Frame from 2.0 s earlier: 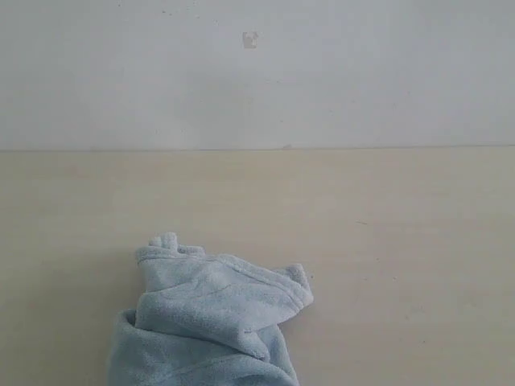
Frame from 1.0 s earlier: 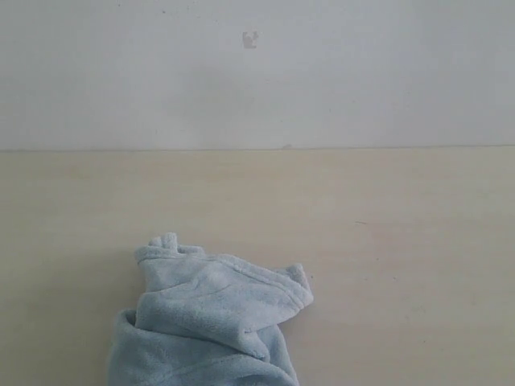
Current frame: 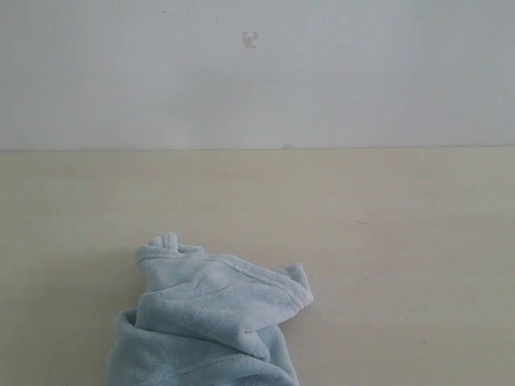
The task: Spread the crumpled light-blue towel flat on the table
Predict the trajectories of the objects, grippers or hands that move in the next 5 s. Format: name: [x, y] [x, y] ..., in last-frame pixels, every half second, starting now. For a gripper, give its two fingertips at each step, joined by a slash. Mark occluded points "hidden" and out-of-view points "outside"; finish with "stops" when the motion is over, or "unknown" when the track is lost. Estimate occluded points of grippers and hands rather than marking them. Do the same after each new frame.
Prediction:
light-blue towel: [209, 317] [209, 317] [209, 317] [209, 317] [209, 317] [209, 317] [209, 317] [235, 288] [296, 271] [346, 300] [352, 304]
robot's right gripper: outside outside [439, 224]/[439, 224] outside [371, 359]/[372, 359] outside outside [300, 348]/[301, 346] outside [274, 277]/[305, 247] [436, 212]/[476, 198]

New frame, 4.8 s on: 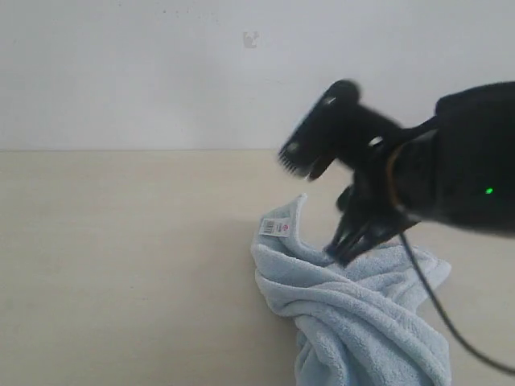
light-blue towel: [352, 304] [351, 305] [311, 321] [268, 332] [260, 331] [259, 331] [259, 331] [270, 287] [314, 269] [355, 310] [362, 315]
robot's right gripper: [357, 207]/[387, 174] [366, 262]/[398, 261] [268, 364]/[270, 361] outside/[231, 373] [357, 261]/[388, 222] [360, 372]/[390, 349] outside/[367, 375] [329, 266]/[330, 265] outside outside outside

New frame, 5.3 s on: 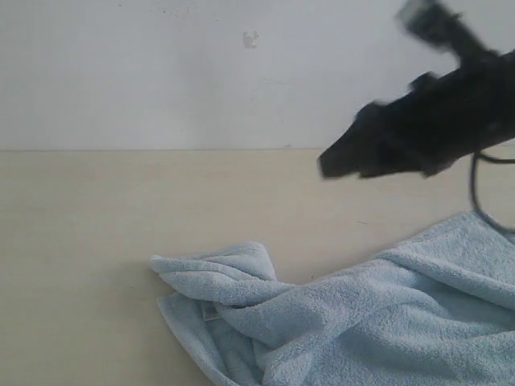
light-blue towel: [362, 315] [362, 315] [340, 324] [318, 332] [360, 333] [374, 330] [374, 329] [372, 324] [366, 312] stops
robot's right gripper: [325, 162]/[361, 166] [206, 373]/[243, 328] [221, 357]/[223, 355] [52, 327]/[55, 323] outside [362, 223]/[386, 210] [406, 259]/[406, 259] [412, 237]/[412, 237] [431, 148]/[431, 148] [256, 279]/[256, 279] outside

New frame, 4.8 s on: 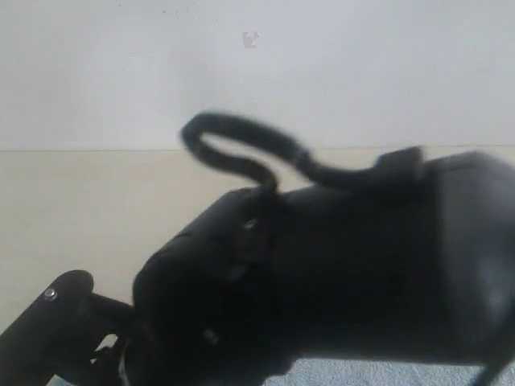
light-blue towel: [366, 312] [366, 312] [367, 313] [368, 315] [370, 317] [341, 318] [305, 318] [298, 308] [298, 296] stops
robot's right gripper: outside outside outside outside outside outside outside [111, 159]/[118, 156] [130, 191]/[153, 184] [61, 337]/[63, 336] [31, 382]/[32, 381]

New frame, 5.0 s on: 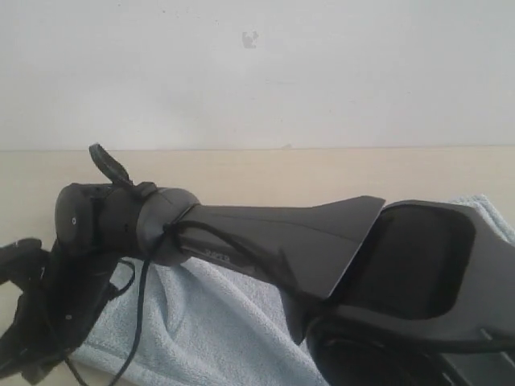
robot's right gripper: [31, 382]/[32, 381] [77, 313]/[78, 312] outside [55, 330]/[55, 330] outside outside [163, 296]/[163, 296] [425, 266]/[425, 266] [513, 241]/[513, 241] [468, 204]/[469, 204] [509, 216]/[509, 216]

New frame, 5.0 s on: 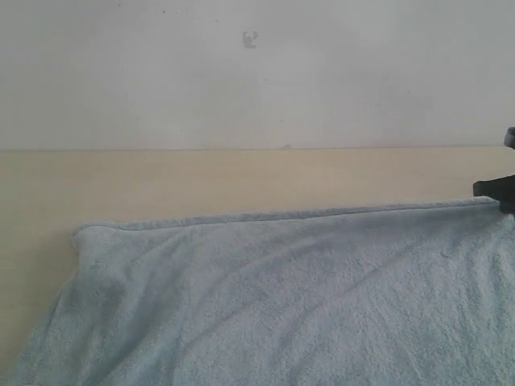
robot's right gripper: [509, 216]/[509, 216] outside [425, 114]/[425, 114] [216, 280]/[216, 280] [201, 245]/[201, 245] [145, 239]/[145, 239] [140, 245]/[140, 245] [107, 258]/[107, 258] [115, 237]/[115, 237] [136, 236]/[136, 236] [101, 216]/[101, 216]

